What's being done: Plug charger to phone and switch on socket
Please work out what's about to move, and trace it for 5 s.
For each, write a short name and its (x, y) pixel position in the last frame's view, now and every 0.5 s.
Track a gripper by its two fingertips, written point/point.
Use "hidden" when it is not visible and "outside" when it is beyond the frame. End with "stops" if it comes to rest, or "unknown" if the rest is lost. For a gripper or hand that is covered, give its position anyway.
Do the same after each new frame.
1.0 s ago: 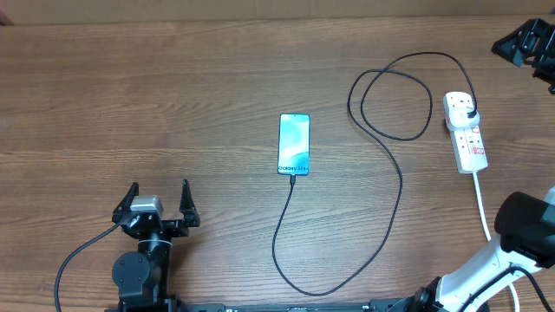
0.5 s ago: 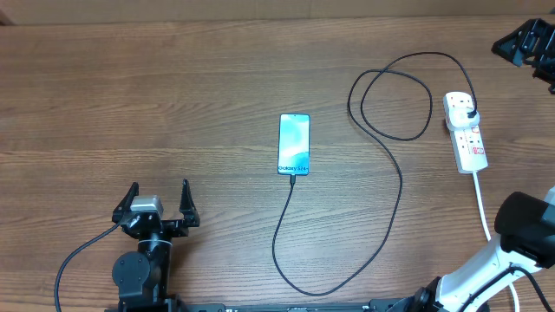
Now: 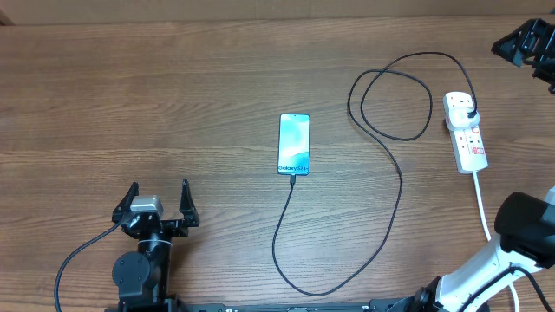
robot's right gripper: (493, 51)/(533, 71) (493, 51)/(533, 71) (493, 51)/(533, 71) (489, 41)/(530, 59) (440, 37)/(484, 43) (413, 68)/(459, 58) (409, 125)/(459, 116) (403, 158)/(452, 150) (401, 168)/(445, 164) (405, 173)/(449, 172) (405, 174)/(449, 173)

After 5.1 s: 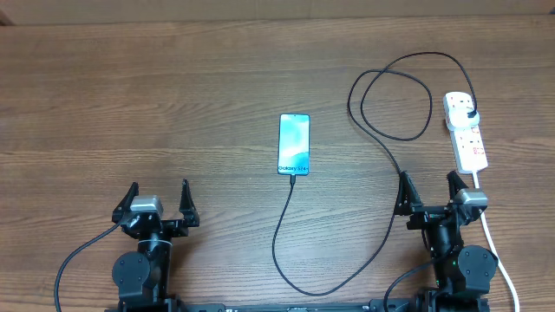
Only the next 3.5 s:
robot's right gripper: (405, 174)/(449, 173) (405, 174)/(449, 173) (396, 176)/(439, 172) (390, 178)/(432, 172) (398, 175)/(441, 172) stops

